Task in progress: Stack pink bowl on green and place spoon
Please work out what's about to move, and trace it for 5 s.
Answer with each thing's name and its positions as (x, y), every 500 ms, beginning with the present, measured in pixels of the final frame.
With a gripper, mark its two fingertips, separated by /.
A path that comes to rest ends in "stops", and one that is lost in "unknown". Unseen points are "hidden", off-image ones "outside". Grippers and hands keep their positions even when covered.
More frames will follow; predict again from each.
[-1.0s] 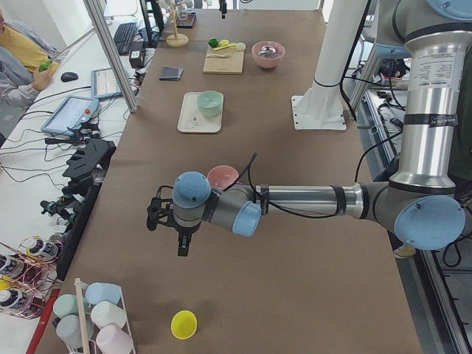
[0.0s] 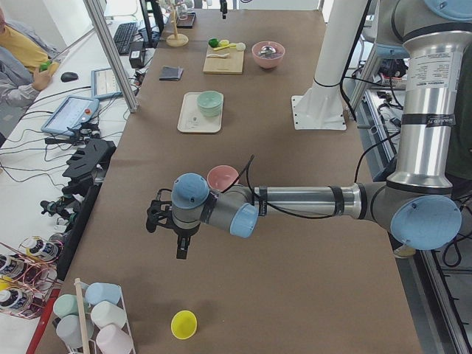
small pink bowl: (223, 179) (223, 179) (223, 179) (223, 179) (223, 179) (222, 180) (222, 180) (217, 158) (210, 128) (207, 108) (207, 95)
left gripper: (181, 259)/(182, 254) (182, 260)/(183, 255) (183, 260)/(184, 256) (182, 256)/(183, 251) (188, 244)/(189, 240) (202, 223)/(203, 219) (216, 203)/(217, 198) (215, 175)/(216, 171) (209, 144)/(210, 140) (206, 123)/(207, 119) (207, 108)/(208, 104)
right gripper: (224, 19)/(224, 17) (224, 19)/(224, 17) (223, 19)/(223, 17) (222, 22)/(222, 19) (220, 27)/(221, 25) (217, 37)/(218, 34) (214, 47)/(215, 44) (213, 52)/(213, 49) (212, 55)/(212, 53) stops

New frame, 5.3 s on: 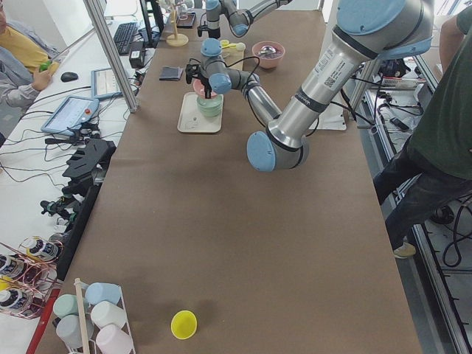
small pink bowl: (206, 88) (207, 91) (208, 95) (209, 99) stops
white spoon: (218, 56) (214, 57) (209, 57) (204, 58) (199, 75) (203, 82) (208, 88) (212, 93) stops
left gripper: (208, 99)/(208, 95) (209, 106)/(209, 102) (210, 114)/(210, 110) (211, 122)/(212, 117) (211, 143)/(212, 138) (210, 149)/(211, 145) (209, 154)/(210, 150) (207, 164)/(208, 159) (199, 193)/(202, 187) (197, 208)/(201, 202) (200, 212)/(203, 207)
right gripper: (214, 57)/(214, 55) (210, 58)/(210, 55) (207, 58)/(207, 56) (204, 59)/(204, 56) (198, 77)/(198, 74) (197, 71)/(199, 68) (197, 63)/(200, 59) (199, 53)/(203, 49) (210, 34)/(211, 31) (215, 24)/(216, 22) (217, 23)/(218, 21)

